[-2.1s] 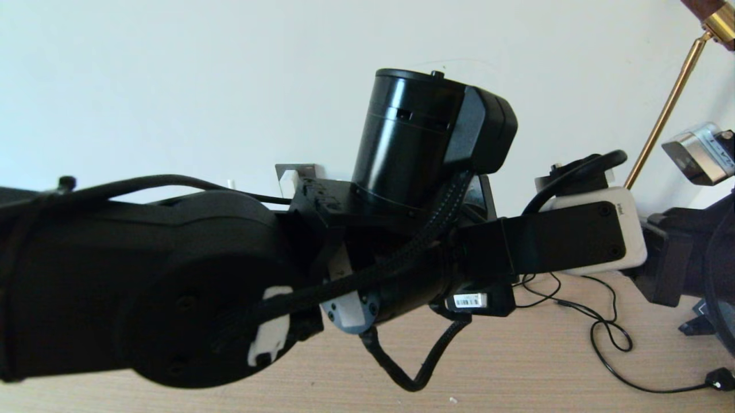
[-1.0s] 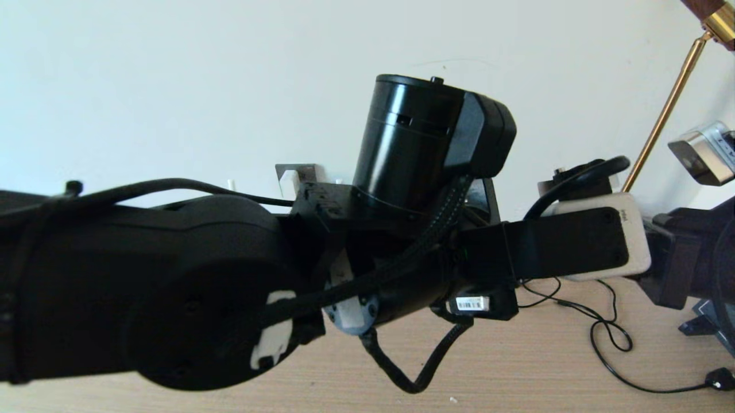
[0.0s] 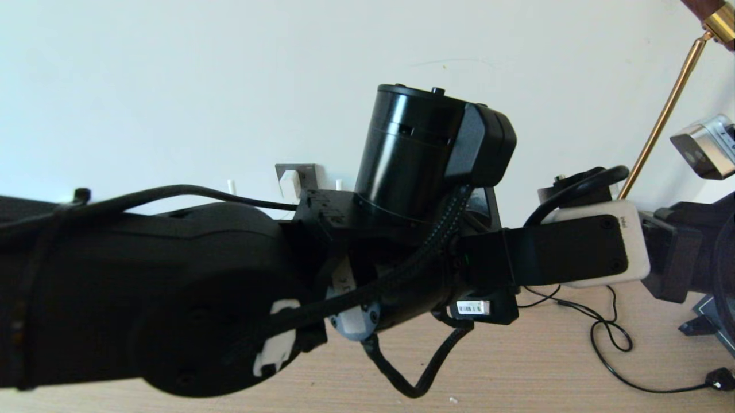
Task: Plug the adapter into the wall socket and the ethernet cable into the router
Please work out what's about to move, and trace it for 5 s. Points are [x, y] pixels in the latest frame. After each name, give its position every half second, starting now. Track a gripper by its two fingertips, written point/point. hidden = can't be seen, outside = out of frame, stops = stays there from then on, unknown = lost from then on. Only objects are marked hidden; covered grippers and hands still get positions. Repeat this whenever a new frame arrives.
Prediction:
black ethernet cable: hidden hidden hidden hidden hidden [310, 287] [308, 275] [308, 273] [306, 270] stops
robot's left gripper: [522, 232]/[522, 237] [524, 230]/[525, 234] [525, 230]/[525, 235] [517, 235]/[518, 240] [514, 201]/[527, 265] [504, 182]/[520, 275] [513, 181]/[536, 289] [484, 155]/[517, 265] [481, 145]/[508, 250] [476, 138]/[497, 242] [478, 149]/[497, 254]
robot's right gripper: [542, 235]/[542, 225] [541, 231]/[542, 230] [541, 232]/[541, 231] [549, 231]/[549, 230] [551, 227]/[551, 227] [548, 220]/[549, 224] [533, 204]/[532, 211] [522, 203]/[521, 211] [517, 195]/[516, 204] [510, 201]/[510, 210] [505, 200]/[504, 208]

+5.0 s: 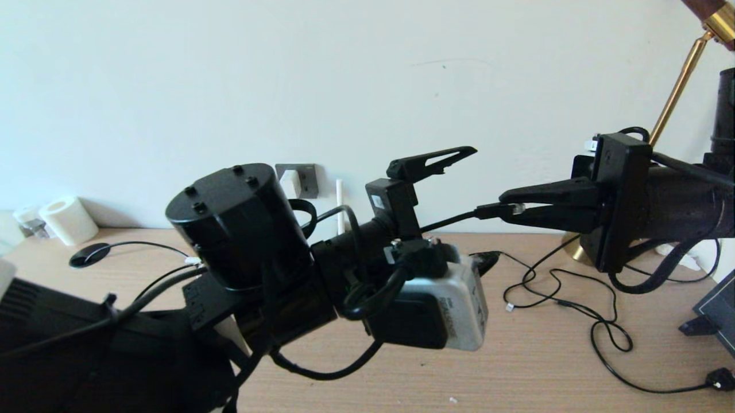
black ethernet cable: [301, 273] [301, 273] [301, 273] [301, 274] [301, 274] [301, 274] [301, 275] [301, 275] [301, 275] [286, 276] [263, 281]
robot's left gripper: [478, 149]/[497, 254] [478, 159]/[496, 264] [486, 190]/[495, 240] [496, 216]/[497, 220] [492, 200]/[498, 235] [490, 180]/[502, 257] [492, 180]/[504, 256] [498, 218]/[499, 225] [497, 221]/[498, 228] [466, 200]/[470, 207] [423, 173]/[429, 176]
robot's right gripper: [505, 200]/[504, 208] [504, 201]/[503, 209] [503, 202]/[502, 210] [501, 203]/[501, 211] [501, 203]/[501, 212] [503, 205]/[502, 214] [502, 205]/[502, 214] [502, 206]/[502, 215] [502, 196]/[501, 226] [546, 146]/[546, 205] [664, 181]/[716, 193]

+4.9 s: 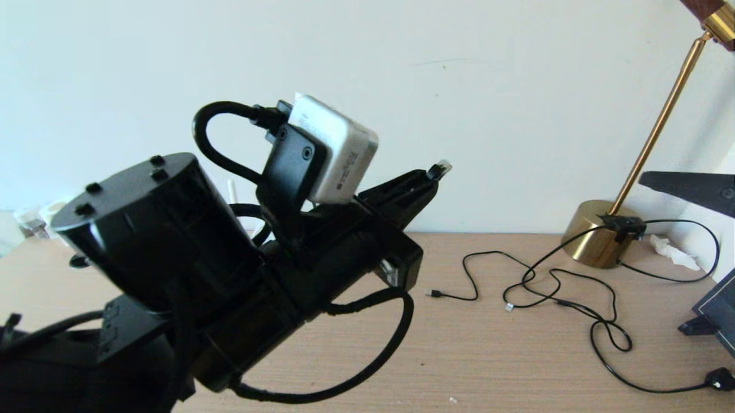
black ethernet cable: [266, 279] [243, 297] [221, 316] [203, 330] [197, 330] [192, 326] [185, 318] [181, 311] stops
robot's left gripper: [428, 172]/[434, 176] [351, 183]/[356, 183] [291, 249]/[295, 250] [291, 275]/[295, 275] [282, 268]/[285, 268] [271, 283]/[274, 283] [268, 278]/[271, 278] [277, 278]/[280, 278] stops
robot's right gripper: [644, 175]/[690, 195] outside outside outside outside outside stops

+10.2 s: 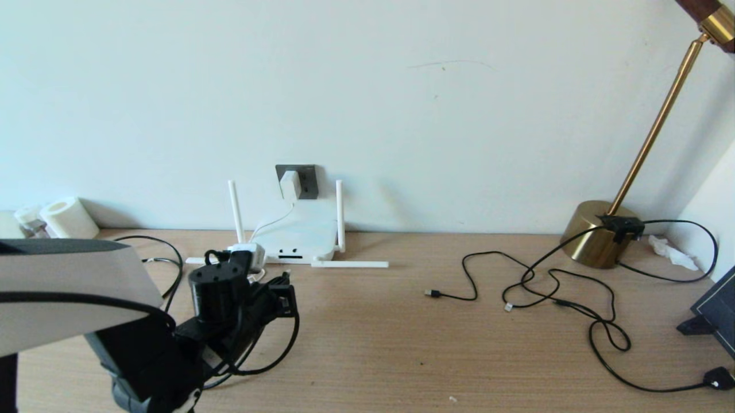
robot's left gripper: [285, 277]/[288, 277] [281, 273]/[284, 273] [278, 269]/[280, 269] stops

